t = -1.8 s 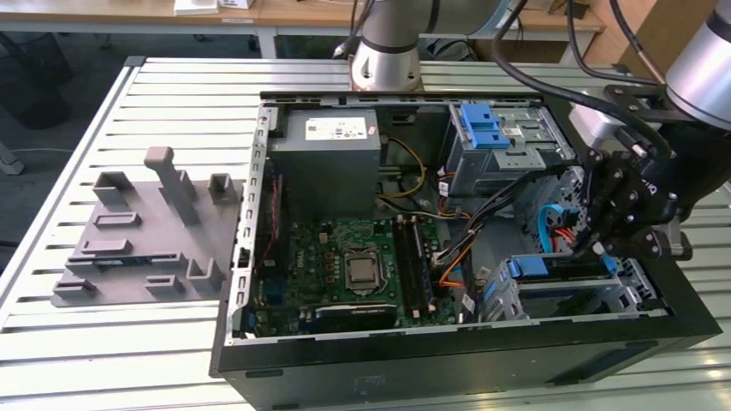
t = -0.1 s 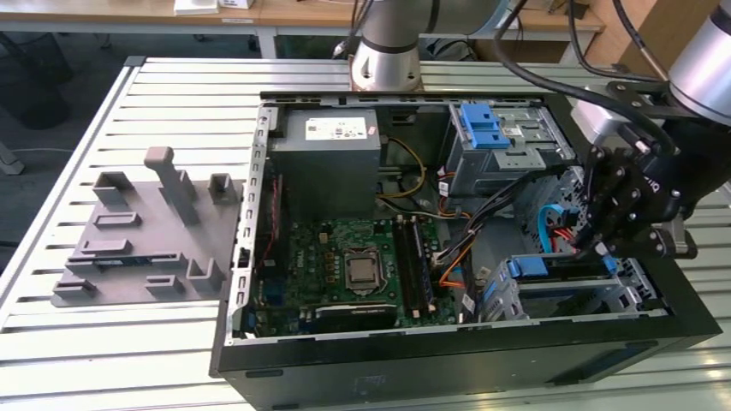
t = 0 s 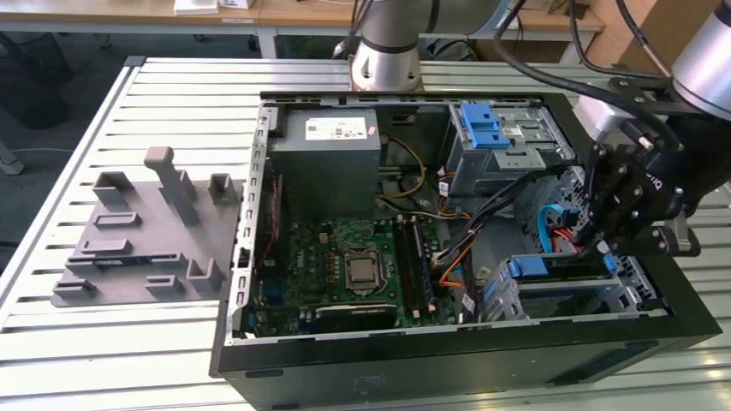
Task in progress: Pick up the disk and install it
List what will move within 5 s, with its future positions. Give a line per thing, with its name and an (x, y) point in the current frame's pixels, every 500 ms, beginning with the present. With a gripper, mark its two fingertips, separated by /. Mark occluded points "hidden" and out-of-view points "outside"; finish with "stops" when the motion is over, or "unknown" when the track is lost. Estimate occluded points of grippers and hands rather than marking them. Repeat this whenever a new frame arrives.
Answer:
black robot gripper: (574, 245)/(579, 250) (581, 240)/(586, 244) (583, 239)/(587, 243) (583, 239)/(587, 243) (583, 239)/(587, 243) (583, 239)/(587, 243) (583, 239)/(587, 243) (578, 239)/(582, 244) (570, 240)/(574, 244) (569, 233)/(574, 238) (568, 227)/(573, 231)

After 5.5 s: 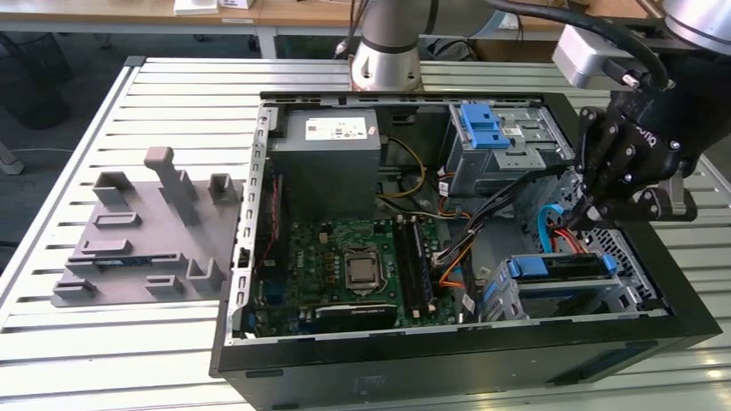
black robot gripper: (568, 220)/(572, 225) (565, 215)/(570, 219) (563, 209)/(567, 213) (561, 207)/(566, 212) (559, 208)/(564, 213) (557, 211)/(562, 216) (555, 214)/(560, 219) (553, 217)/(557, 222) (551, 220)/(555, 225) (549, 223)/(553, 228) (549, 228)/(554, 233)

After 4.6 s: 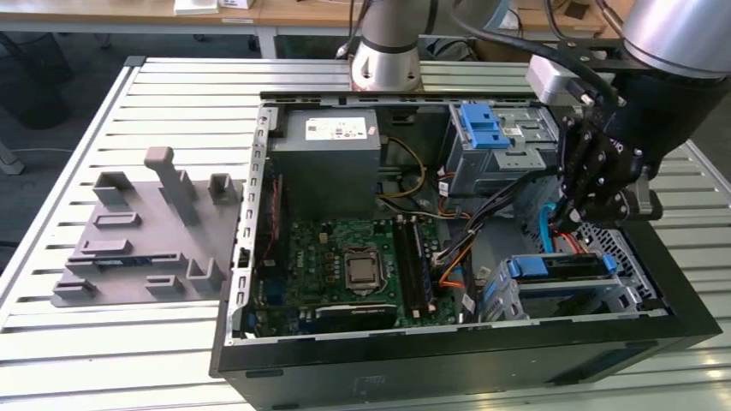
black robot gripper: (548, 224)/(553, 228) (550, 229)/(554, 234) (551, 233)/(555, 238) (552, 235)/(556, 240) (552, 242)/(556, 247) (552, 247)/(556, 251) (552, 253)/(557, 258) (553, 256)/(557, 261) stops

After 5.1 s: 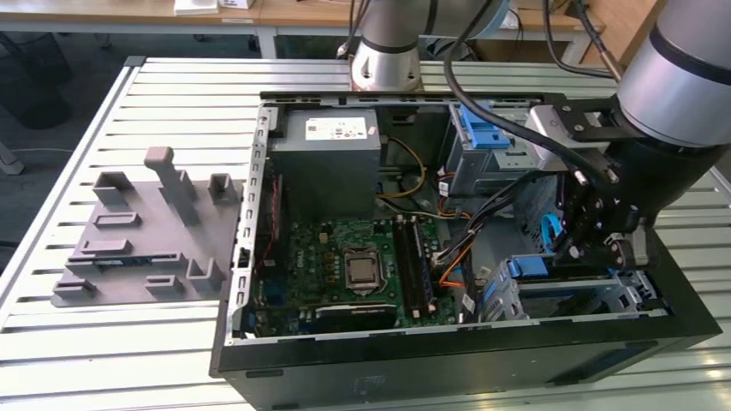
black robot gripper: (553, 259)/(557, 264) (552, 261)/(557, 265) (552, 262)/(556, 266) (552, 263)/(556, 267) (553, 262)/(558, 267) (554, 262)/(559, 266) (556, 261)/(560, 265) (557, 259)/(561, 263) (558, 255)/(563, 260) (559, 251)/(564, 255) (560, 246)/(565, 251)

